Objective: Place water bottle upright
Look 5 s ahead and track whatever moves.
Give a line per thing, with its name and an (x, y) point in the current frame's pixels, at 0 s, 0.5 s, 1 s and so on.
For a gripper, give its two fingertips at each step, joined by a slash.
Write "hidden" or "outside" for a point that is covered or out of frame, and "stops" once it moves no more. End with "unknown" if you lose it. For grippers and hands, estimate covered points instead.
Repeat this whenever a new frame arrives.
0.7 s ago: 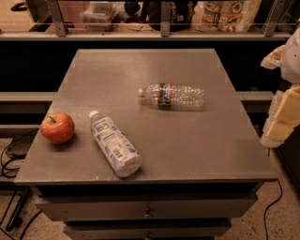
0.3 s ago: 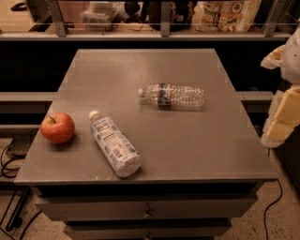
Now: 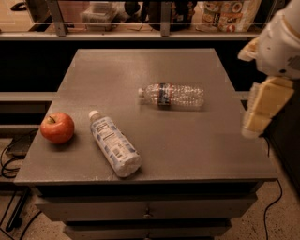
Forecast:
clear plastic water bottle: (172, 95) (172, 95) (172, 95) (172, 95) (172, 95) (172, 95) (172, 95) (172, 95) (172, 95) (173, 92) (174, 85)
robot gripper: (249, 135)/(240, 57) (216, 122)/(200, 47) (199, 116)/(183, 44) (190, 110)/(175, 44) (184, 105)/(169, 47) (181, 105)/(167, 54) (183, 111)/(168, 63) (181, 117)/(169, 70) (179, 113)/(172, 80) (178, 105)/(175, 87) (179, 97)/(177, 80)

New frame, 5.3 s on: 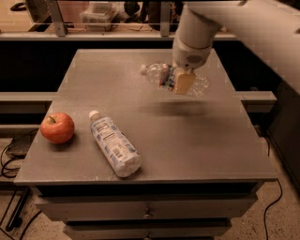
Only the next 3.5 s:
clear plastic water bottle: (175, 80) (180, 74) (184, 68) (188, 67) (188, 70) (186, 74) (180, 82) (179, 83)
robot gripper: (180, 92)/(179, 75) (179, 88)/(181, 70) (178, 85)/(181, 68) (180, 83)/(184, 67) (179, 85)/(183, 68) (176, 88)/(181, 72) (171, 95)/(176, 79) (166, 103)/(176, 76)

